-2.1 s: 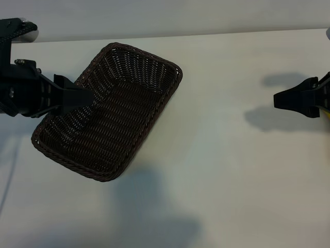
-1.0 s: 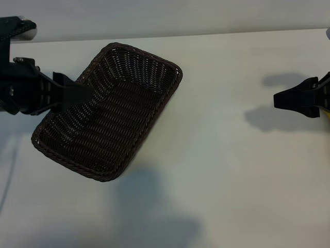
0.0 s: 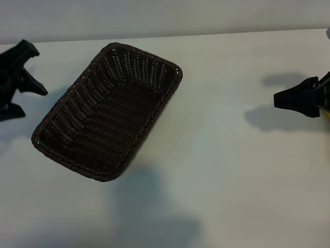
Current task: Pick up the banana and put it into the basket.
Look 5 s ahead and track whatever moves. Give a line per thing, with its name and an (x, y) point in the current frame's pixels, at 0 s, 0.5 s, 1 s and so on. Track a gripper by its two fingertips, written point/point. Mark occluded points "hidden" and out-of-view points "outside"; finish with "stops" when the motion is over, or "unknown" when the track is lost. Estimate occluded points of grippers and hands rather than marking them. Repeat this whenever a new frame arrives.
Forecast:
dark brown wicker basket: (108, 111) (108, 111) (108, 111) (108, 111) (110, 109) (114, 106) (118, 104) (127, 92) (137, 79) (143, 80) (155, 95)
robot's left gripper: (17, 107)/(39, 86) (29, 140)/(50, 118) (41, 151)/(60, 130) (58, 164)/(75, 143) (55, 160)/(71, 139) (76, 170)/(92, 151) (82, 165)/(89, 156) (81, 149)/(86, 143) (89, 113)/(94, 109) (71, 107)/(78, 104) (82, 107)/(88, 105)

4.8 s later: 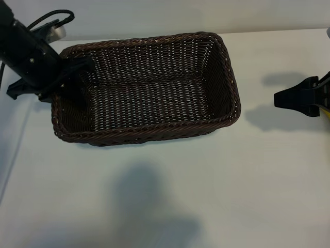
dark brown wicker basket: (146, 89) (169, 104) (176, 110) (181, 115) stops
robot's left gripper: (77, 107)/(83, 105) (105, 114)/(111, 113) (122, 125)/(128, 124) (122, 123)/(128, 122) (118, 126)/(136, 122) (111, 128)/(132, 124) (100, 114)/(122, 112) (87, 68)/(111, 67) (16, 49)/(43, 51) outside/(11, 52) outside

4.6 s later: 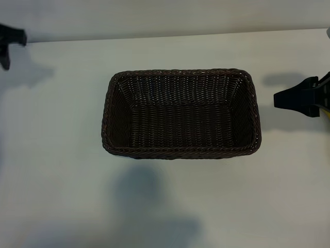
yellow banana: (327, 110) (327, 110) (327, 110) (327, 110) (327, 110) (327, 110) (327, 110) (327, 110) (327, 110) (328, 99) (329, 82)
robot's left gripper: outside/(3, 62) outside outside outside outside stops
robot's right gripper: (279, 101)/(298, 100) (279, 101)/(298, 100) (279, 101)/(298, 100) (279, 101)/(298, 100) (280, 99)/(299, 98) (283, 75)/(303, 75) (324, 72)/outside outside outside (329, 127)/outside outside

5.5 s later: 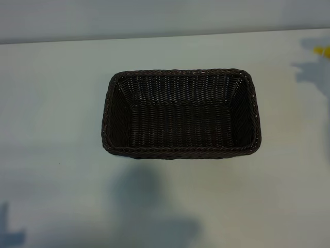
yellow banana: (329, 65) (298, 55) (245, 81) (195, 95) (185, 105) (178, 109) (177, 115) (178, 122) (177, 125) stops
robot's right gripper: outside (327, 60)/outside (241, 85)/(257, 77) (191, 100)/(193, 80) (180, 108)/(181, 90) (174, 115)/(177, 99) (176, 121)/(181, 97) (179, 103)/(187, 78) (244, 57)/(264, 40) (320, 57)/outside outside

